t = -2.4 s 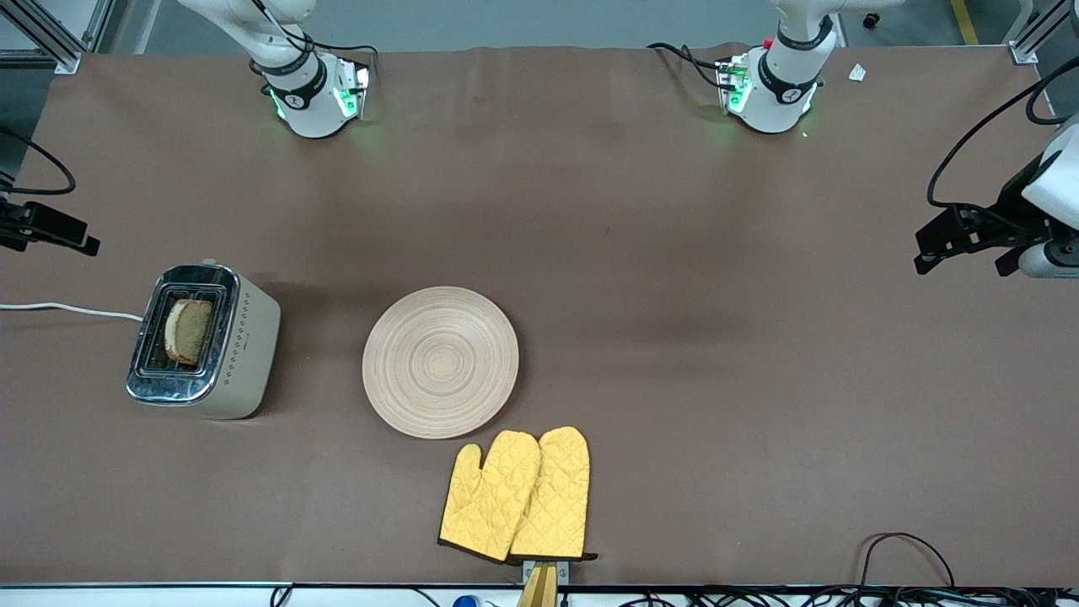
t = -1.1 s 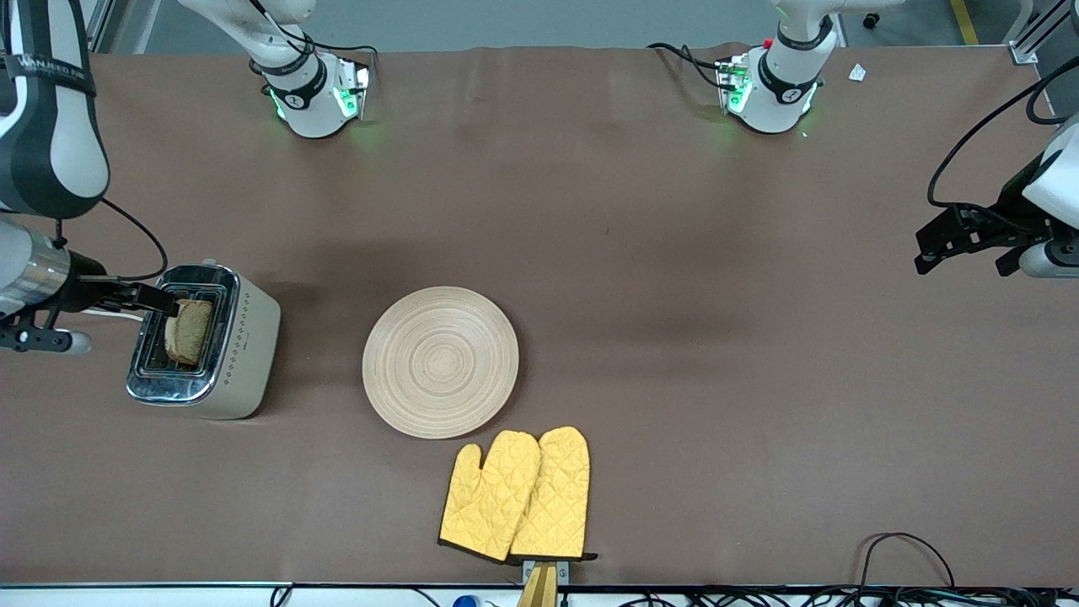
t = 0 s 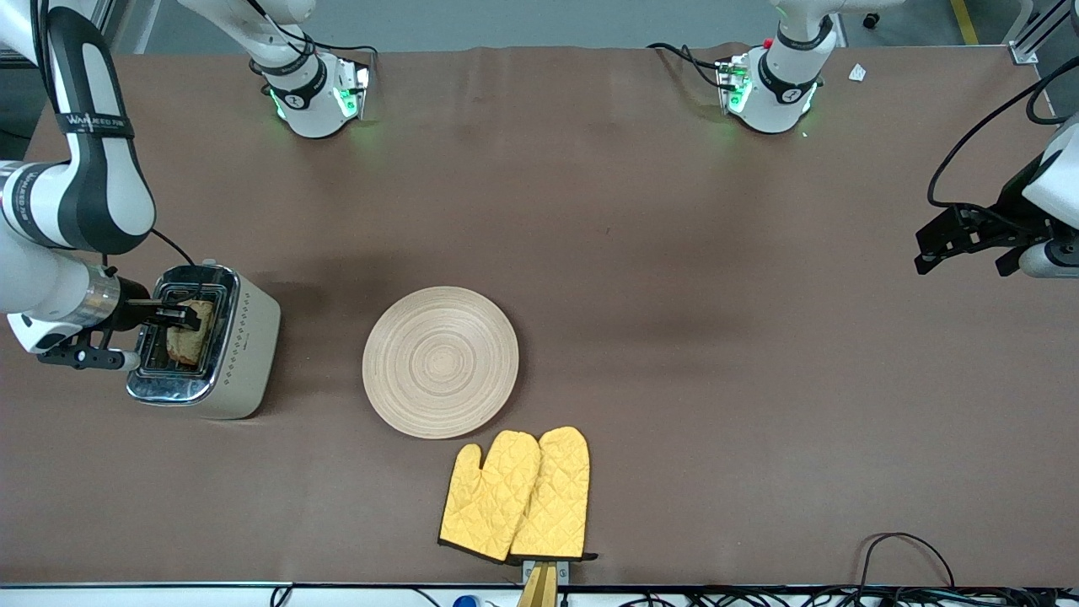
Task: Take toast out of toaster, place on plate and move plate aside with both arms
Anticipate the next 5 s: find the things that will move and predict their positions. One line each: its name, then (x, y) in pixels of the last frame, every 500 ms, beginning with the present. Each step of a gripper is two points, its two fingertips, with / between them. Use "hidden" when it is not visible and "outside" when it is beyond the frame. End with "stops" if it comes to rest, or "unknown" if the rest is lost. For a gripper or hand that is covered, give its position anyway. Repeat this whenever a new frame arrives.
slice of toast: (191, 330) (184, 326) (166, 305) (276, 335) (397, 342) (465, 339) (442, 359) (431, 360) (420, 362) stops
robot's left gripper: (921, 268)/(996, 270) (921, 268)/(996, 270) (922, 268)/(996, 270) (923, 269)/(997, 270) (936, 272)/(1010, 272) (936, 272)/(1010, 272) (935, 272)/(1008, 272) (902, 271)/(968, 273) (819, 291)/(870, 295) (709, 327)/(744, 326) (593, 347)/(622, 346)
robot's right gripper: (177, 323)/(196, 324) (171, 315)/(176, 315) (137, 288)/(143, 288) (258, 320)/(264, 320) (388, 321)/(393, 322) (457, 318)/(462, 319) (418, 345)/(423, 345) (382, 349)/(387, 350) (357, 339)/(390, 346) (270, 331)/(315, 340) (141, 294)/(194, 296)

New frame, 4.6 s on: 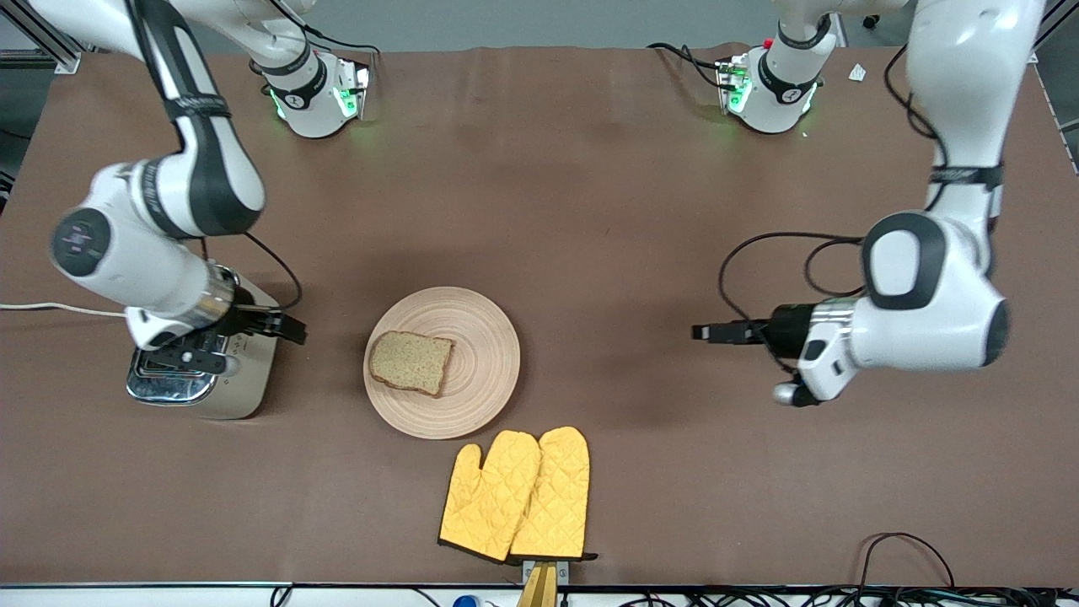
slice of toast: (411, 363) (411, 363) (411, 363) (411, 363) (411, 363) (410, 364) (417, 373) (495, 373) (600, 370) (705, 366) (710, 364)
round wooden plate: (442, 363) (442, 363) (442, 363) (442, 363) (442, 363) (439, 364) (448, 374) (528, 376) (634, 373) (740, 371) (744, 368)
robot's left gripper: (691, 333)/(725, 330) (577, 347)/(606, 346) (519, 361)/(546, 357) (501, 359)/(529, 356) (490, 351)/(511, 353) (496, 355)/(499, 356) (506, 371)/(508, 371) (586, 378)/(588, 379) (722, 387)/(723, 388) (801, 374)/(801, 375) (805, 366)/(805, 366)
robot's right gripper: (253, 330)/(299, 338) (121, 282)/(175, 283) (28, 232)/(95, 232) (38, 227)/(105, 228) (48, 225)/(115, 225) (60, 225)/(128, 224) (36, 220)/(105, 218) (33, 220)/(103, 218) (13, 216)/(87, 216) (2, 199)/(76, 203) (7, 197)/(79, 204)

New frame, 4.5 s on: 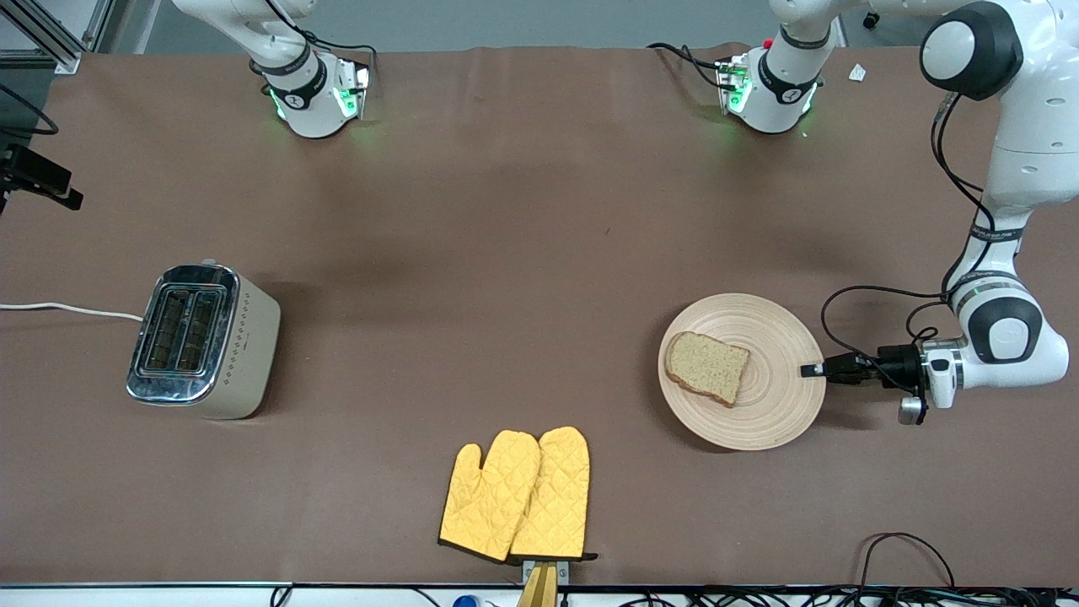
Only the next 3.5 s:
robot's left gripper: (801, 373)/(802, 374) (805, 365)/(805, 366) (824, 362)/(828, 369) (913, 359)/(943, 380) (956, 338)/(1012, 363) (927, 292)/(996, 299) (939, 265)/(1012, 269) (909, 240)/(983, 247)

